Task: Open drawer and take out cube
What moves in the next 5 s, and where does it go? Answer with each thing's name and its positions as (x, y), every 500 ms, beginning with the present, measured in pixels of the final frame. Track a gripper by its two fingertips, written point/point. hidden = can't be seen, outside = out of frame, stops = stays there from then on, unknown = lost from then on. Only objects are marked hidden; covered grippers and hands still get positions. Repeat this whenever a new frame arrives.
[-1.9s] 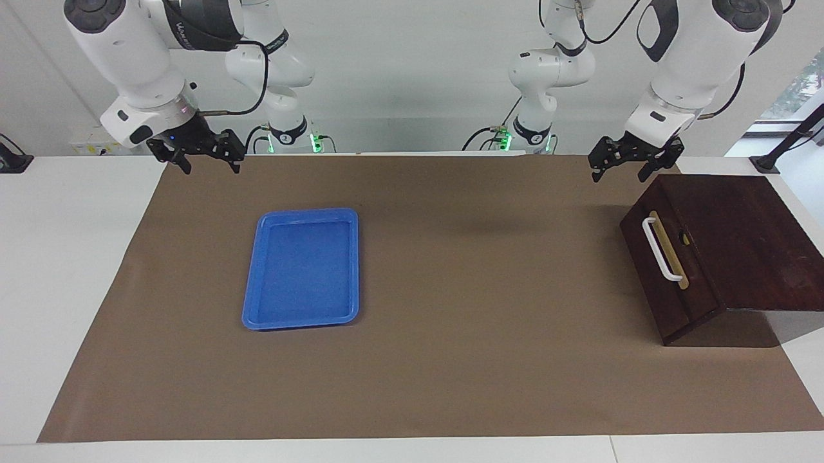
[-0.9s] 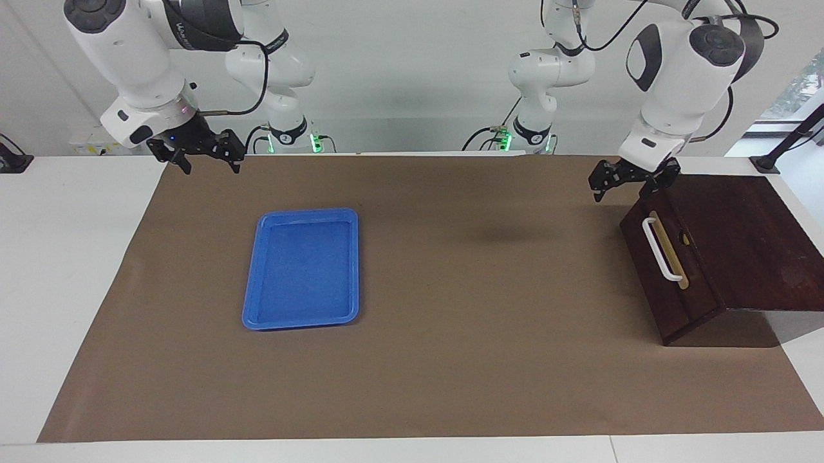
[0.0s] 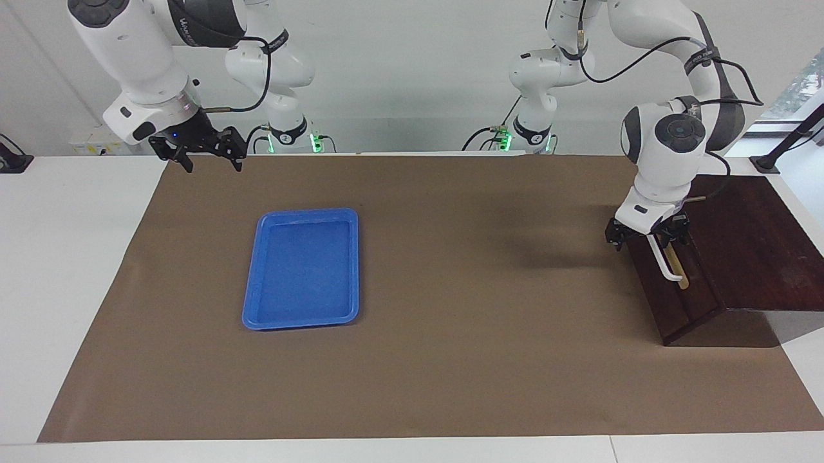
yellow cube: hidden hidden (684, 244) (654, 246) (643, 246) (637, 246) stops
wooden drawer with white handle: (716, 256) (715, 256) (707, 256) (678, 256) (666, 256) stops
robot's left gripper: (620, 248)/(662, 244) (620, 253)/(660, 249) (608, 253)/(649, 252) (575, 254)/(615, 255) (562, 247)/(602, 250) (582, 229)/(627, 228) (646, 227)/(677, 211) (663, 233)/(668, 202) (662, 245)/(652, 213) (657, 251)/(645, 219) (649, 254)/(636, 222)
robot's right gripper: (192, 169)/(237, 168) (192, 169)/(237, 168) (192, 169)/(238, 168) (193, 170)/(238, 170) (207, 178)/(248, 183) (220, 179)/(258, 187) (228, 178)/(263, 189) (253, 176)/(279, 195) (279, 178)/(297, 203) (289, 178)/(302, 207) (289, 178)/(302, 207)

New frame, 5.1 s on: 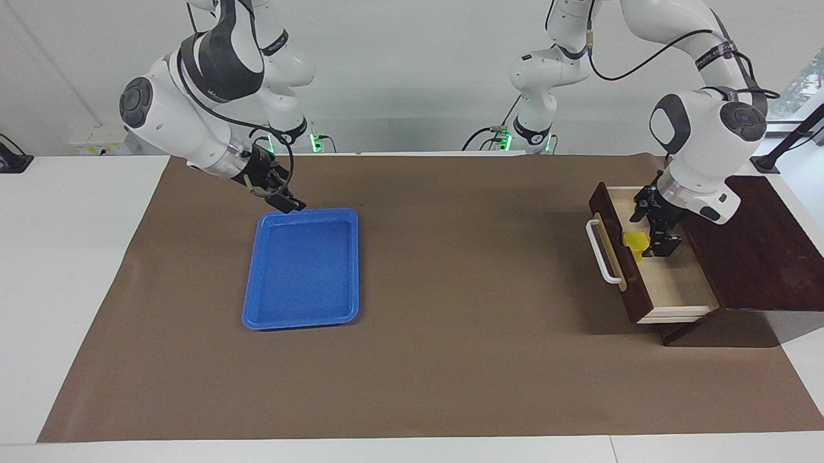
yellow cube: (636, 244) (636, 243) (641, 233) (618, 219) (531, 212) (478, 211) (463, 214) (458, 213) stops
robot's left gripper: (648, 255)/(635, 223) (646, 254)/(635, 226) (648, 250)/(641, 231) (645, 224)/(637, 204) (533, 218)/(527, 199) (486, 221)/(479, 202) (475, 223)/(468, 204) (474, 223)/(467, 204) (468, 221)/(461, 202) stops
robot's right gripper: (289, 178)/(302, 207) (289, 178)/(302, 207) (290, 178)/(302, 207) (299, 175)/(311, 205) (327, 178)/(333, 211) (370, 190)/(373, 224) (397, 196)/(403, 229) (425, 215)/(434, 247) (441, 210)/(453, 241) (432, 211)/(440, 245) (442, 205)/(450, 238)

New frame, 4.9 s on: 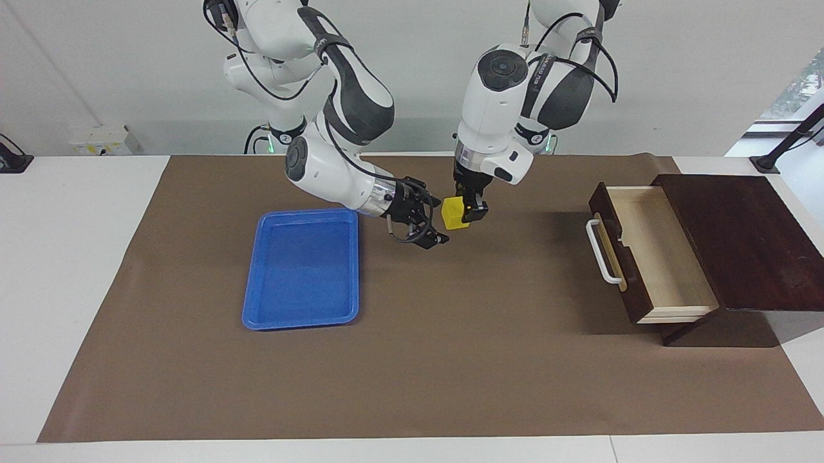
yellow cube: (455, 212) (452, 211) (450, 211) (449, 211) (445, 213) (433, 219) (373, 234) (321, 247) (287, 262) (267, 275) (271, 281)
wooden drawer with white handle: (661, 256) (661, 256) (661, 256) (661, 256) (661, 256) (661, 256) (661, 256) (661, 256) (680, 255) (705, 255) (716, 256)
robot's left gripper: (467, 221)/(460, 203) (465, 221)/(459, 202) (460, 219)/(454, 200) (461, 221)/(455, 203) (462, 221)/(456, 202) (534, 247)/(518, 213) (566, 255)/(557, 220) (612, 261)/(604, 228) (623, 263)/(615, 231) (674, 263)/(663, 232) (677, 263)/(666, 231)
robot's right gripper: (438, 206)/(445, 240) (446, 203)/(454, 235) (448, 205)/(455, 232) (450, 209)/(454, 228) (450, 209)/(455, 228) (432, 216)/(435, 237) (378, 230)/(379, 251) (323, 243)/(324, 264) (277, 258)/(278, 277) (271, 272)/(271, 291) (276, 277)/(277, 295)

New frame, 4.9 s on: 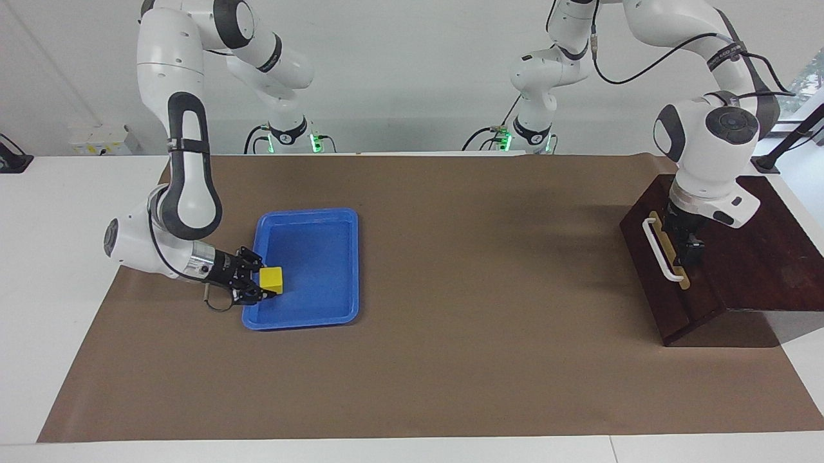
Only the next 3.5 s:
robot's left gripper: (679, 263)/(668, 231) (655, 258)/(651, 224) (645, 223)/(660, 196) (644, 199)/(682, 189) (609, 197)/(650, 193) stops
robot's right gripper: (275, 277)/(275, 295) (276, 277)/(277, 295) (272, 268)/(274, 298) (244, 252)/(259, 277) (210, 220)/(243, 230) (216, 180)/(256, 185) (204, 169)/(248, 171) (195, 173)/(241, 174)

